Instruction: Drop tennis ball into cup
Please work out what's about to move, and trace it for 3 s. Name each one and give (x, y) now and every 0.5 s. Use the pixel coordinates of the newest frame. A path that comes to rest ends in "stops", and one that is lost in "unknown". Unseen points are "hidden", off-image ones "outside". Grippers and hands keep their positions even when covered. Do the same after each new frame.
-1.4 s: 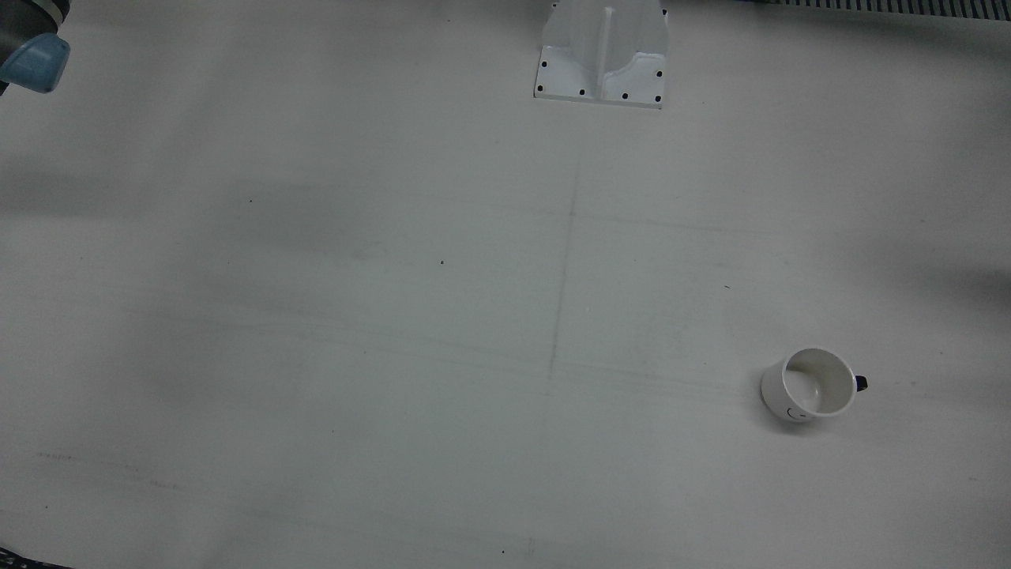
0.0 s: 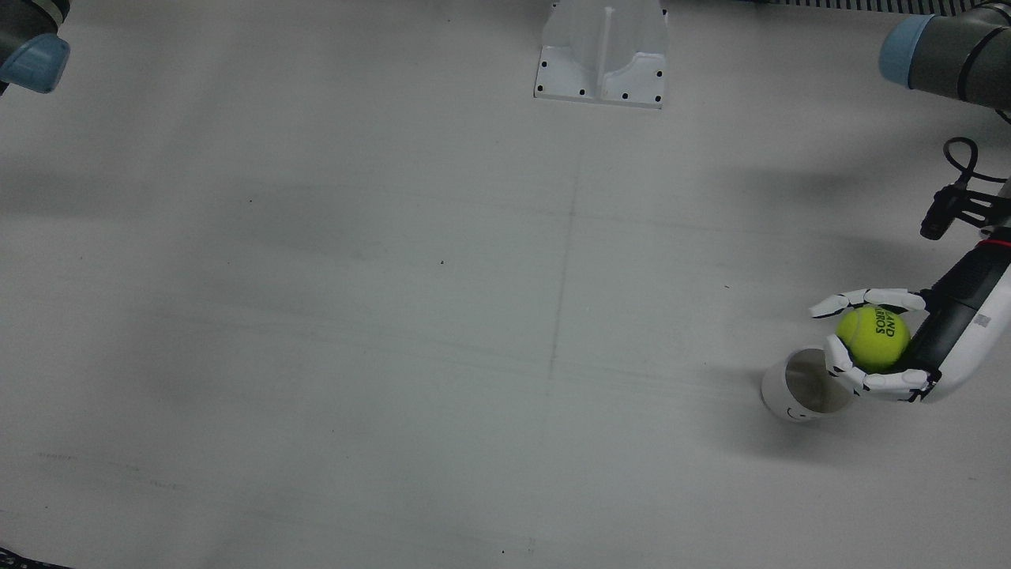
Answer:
yellow tennis ball: (872, 338) (871, 338) (870, 337) (861, 343) (837, 361) (814, 379) (802, 389)

